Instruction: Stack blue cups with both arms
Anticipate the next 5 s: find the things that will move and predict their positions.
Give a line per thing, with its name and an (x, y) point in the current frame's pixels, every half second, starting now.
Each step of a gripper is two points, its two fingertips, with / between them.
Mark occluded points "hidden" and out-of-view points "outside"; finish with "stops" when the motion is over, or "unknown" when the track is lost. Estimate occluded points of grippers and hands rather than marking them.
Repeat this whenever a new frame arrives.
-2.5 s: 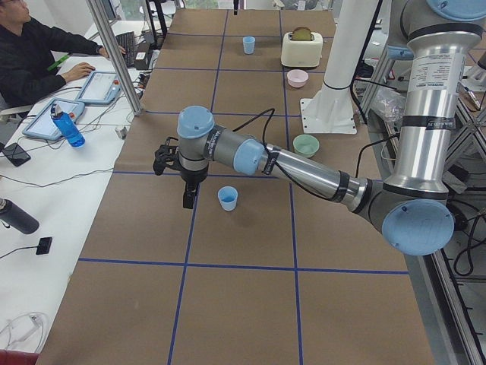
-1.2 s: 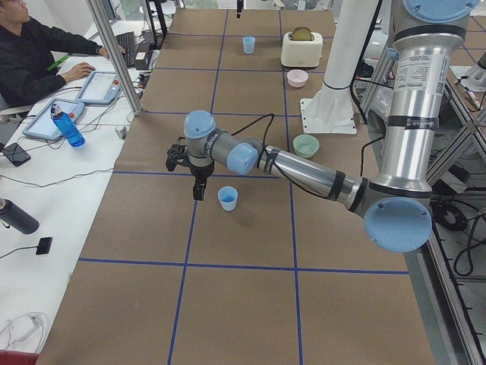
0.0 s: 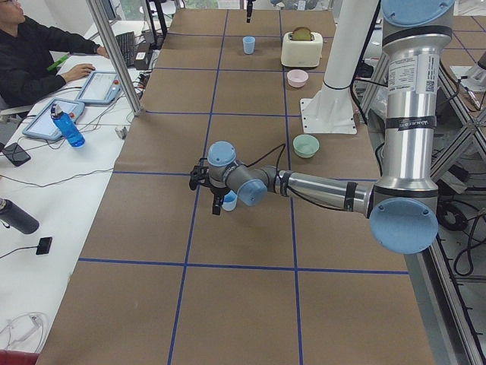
light blue cup: (228, 198) (228, 198) (228, 198) (228, 198) (228, 198) (228, 192) (227, 174) (228, 156) (231, 133) (234, 119) (236, 113)
robot's left gripper: (218, 212)/(222, 192) (220, 213)/(225, 194) (222, 213)/(227, 194) (223, 213)/(228, 194) (224, 211)/(227, 197) (226, 204)/(226, 203) (224, 193)/(225, 193) (225, 160)/(225, 159) (230, 137)/(230, 137) (233, 121)/(233, 121) (237, 117)/(237, 116)
robot's right gripper: (248, 21)/(248, 16) (249, 21)/(249, 16) (249, 21)/(249, 16) (253, 25)/(252, 20) (253, 26)/(253, 21) (253, 26)/(253, 21) (254, 30)/(254, 24) (249, 35)/(249, 28) (247, 36)/(247, 30) (251, 36)/(251, 30) (251, 38)/(251, 33)

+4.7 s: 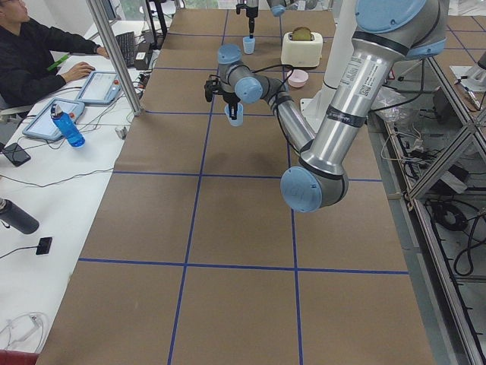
light blue cup: (235, 115) (237, 113) (240, 110) (242, 108) (243, 106) (244, 104) (244, 105) (243, 106) (244, 109) hidden hidden
light blue cup: (249, 45) (249, 45) (249, 45) (246, 43) (232, 37) (219, 31) (216, 29) (213, 28) (214, 30) (219, 44) (225, 58)
robot's left gripper: (235, 118)/(235, 118) (238, 116)/(238, 116) (239, 115)/(239, 115) (242, 111)/(242, 110) (245, 108)/(245, 108) (244, 107)/(244, 107) (243, 109)/(243, 108) (243, 109)/(243, 109) (243, 109)/(243, 104) (234, 109)/(236, 94) (207, 134)/(214, 117)
robot's right gripper: (251, 37)/(251, 32) (251, 38)/(250, 33) (249, 40)/(249, 35) (247, 38)/(247, 38) (233, 29)/(233, 29) (219, 24)/(219, 24) (214, 22)/(215, 22) (214, 22)/(214, 22) (214, 23)/(214, 23) (213, 28)/(213, 28) (223, 49)/(223, 49)

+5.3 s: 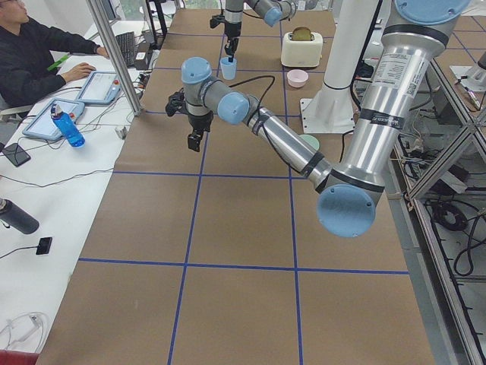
light blue cup: (229, 68) (233, 79) (239, 86) (242, 91) (244, 94) (244, 95) (244, 98) (244, 105) stops
robot's left gripper: (197, 150)/(207, 132) (196, 159)/(207, 140) (196, 160)/(206, 141) (196, 160)/(206, 142) (195, 161)/(206, 142) (195, 161)/(206, 142) (196, 161)/(206, 143) (196, 161)/(206, 142) (194, 167)/(206, 148) (187, 189)/(199, 168) (183, 207)/(196, 184)
robot's right gripper: (230, 61)/(230, 61) (235, 72)/(235, 72) (241, 81)/(241, 80) (244, 86)/(244, 86) (245, 88)/(245, 88) (246, 89)/(246, 89) (245, 90)/(245, 89) (240, 89)/(243, 83) (219, 53)/(224, 46) (217, 18)/(218, 11) (227, 6)/outside

